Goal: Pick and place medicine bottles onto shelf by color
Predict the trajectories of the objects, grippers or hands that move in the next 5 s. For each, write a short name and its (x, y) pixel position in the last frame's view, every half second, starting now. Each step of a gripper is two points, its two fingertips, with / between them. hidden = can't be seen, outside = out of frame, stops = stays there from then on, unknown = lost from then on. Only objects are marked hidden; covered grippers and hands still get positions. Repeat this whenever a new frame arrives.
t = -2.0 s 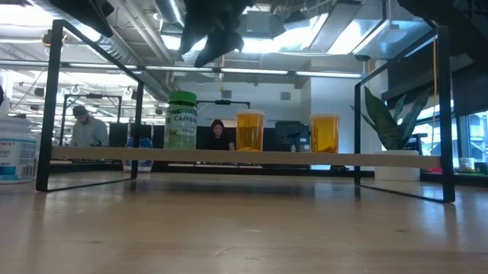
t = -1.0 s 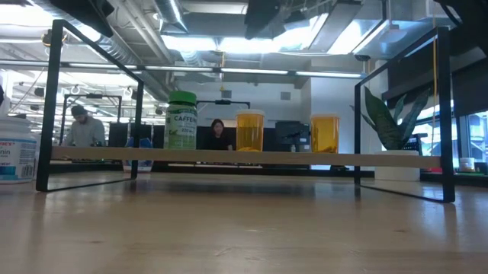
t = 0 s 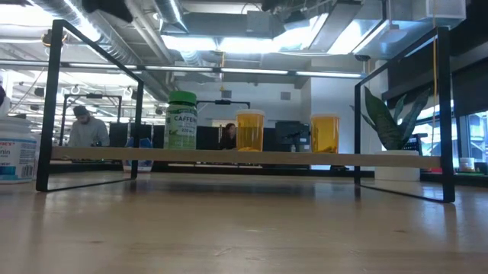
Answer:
orange pill bottle: (249, 131) (249, 131) (249, 131) (249, 131) (249, 131) (249, 131) (249, 131) (253, 131) (256, 132) (265, 132) (275, 132)
robot's left gripper: (134, 21)/(134, 19) (144, 39)/(145, 39) stops
robot's right gripper: outside/(263, 8) outside/(268, 8) (260, 38)/(257, 52) (250, 81)/(248, 91) (250, 99)/(247, 107) (249, 105)/(248, 112) (251, 113)/(249, 118) (248, 123)/(247, 127) (249, 125)/(248, 128) (267, 129)/(265, 132) (285, 138)/(283, 140)

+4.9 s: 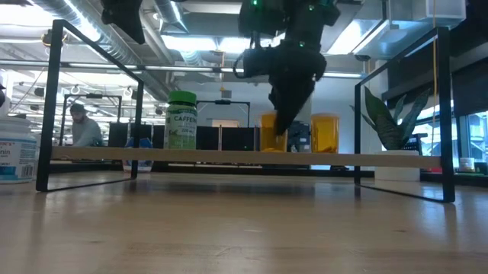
green caffeine bottle: (181, 122) (181, 122) (181, 122) (181, 122) (181, 122) (178, 122) (173, 121) (167, 121) (163, 121) stops
robot's left gripper: (144, 43)/(144, 42) (144, 43)/(144, 42) (144, 43)/(144, 42) (144, 43)/(144, 42) (143, 43)/(144, 42) (143, 43)/(144, 42) (143, 43)/(144, 43) (143, 43)/(143, 42) (143, 43)/(143, 42) (147, 60)/(148, 59) (141, 95)/(142, 95)
robot's right gripper: (279, 135)/(277, 138) (285, 138)/(283, 140) (282, 128)/(280, 131) (292, 126)/(289, 130) (278, 102)/(278, 109) (216, 75)/(220, 83) (204, 103)/(209, 108) (189, 125)/(195, 127) (181, 116)/(188, 118) (195, 64)/(200, 71) (217, 18)/(220, 29)

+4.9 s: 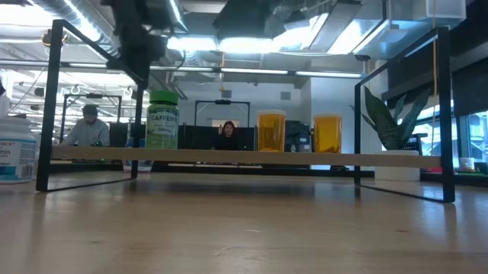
robot's left gripper: (144, 90)/(146, 89) (135, 106)/(137, 105) stops
robot's right gripper: (213, 24)/(217, 35) (234, 22)/(236, 33) (246, 29)/(245, 43) (240, 24)/(239, 37) (240, 24)/(239, 37) (240, 24)/(239, 37) (240, 24)/(239, 37) (233, 32)/(238, 43) (236, 42)/(244, 49) stops

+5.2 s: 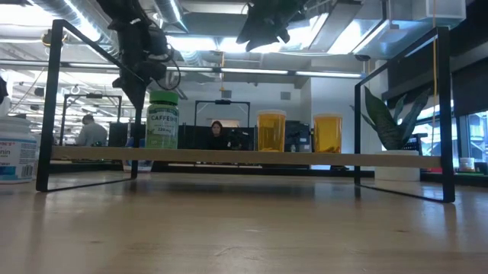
blue Tums bottle: (138, 154) (138, 154) (138, 154) (138, 154) (138, 154) (138, 154) (138, 154) (138, 153) (138, 150) (138, 139) (141, 106)
robot's left gripper: (140, 109)/(141, 108) (139, 118)/(148, 115) (142, 123)/(150, 123) (138, 139)/(145, 139) (135, 145)/(142, 145) (137, 151)/(143, 151) (139, 150)/(145, 151) (139, 150)/(144, 151) (138, 154)/(142, 154) (139, 145)/(142, 145) (138, 105)/(142, 105)

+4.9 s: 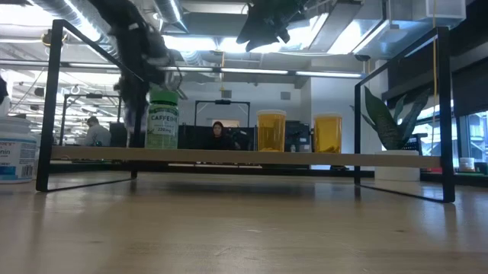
blue Tums bottle: (138, 115) (152, 70) (171, 44) (193, 25) (203, 26) (214, 48) (218, 69) (217, 89) (216, 107) (214, 119) (214, 120)
robot's left gripper: (137, 114)/(142, 114) (150, 71)/(153, 69) (173, 46)/(174, 39) (190, 26)/(191, 18) (205, 28)/(204, 19) (216, 55)/(215, 47) (221, 69)/(220, 60) (222, 92)/(222, 85) (216, 110)/(215, 104) (214, 121)/(213, 116) (212, 125)/(212, 121)
robot's right gripper: (237, 42)/(245, 48) (237, 42)/(245, 48) (236, 41)/(244, 48) (244, 8)/(247, 19) outside outside outside outside outside outside outside

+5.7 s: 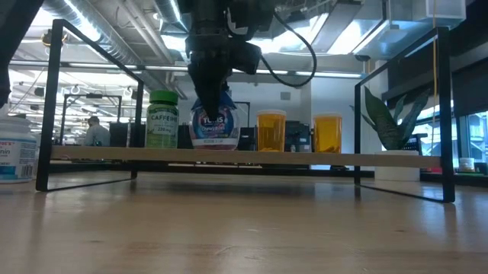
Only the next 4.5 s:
robot's left gripper: (215, 125)/(214, 120) (213, 125)/(212, 120) (213, 125)/(212, 120) (214, 125)/(213, 120) (215, 126)/(214, 121) (217, 114)/(217, 106) (208, 90)/(208, 75) (173, 49)/(170, 35) (82, 38)/(69, 17) (21, 60)/outside

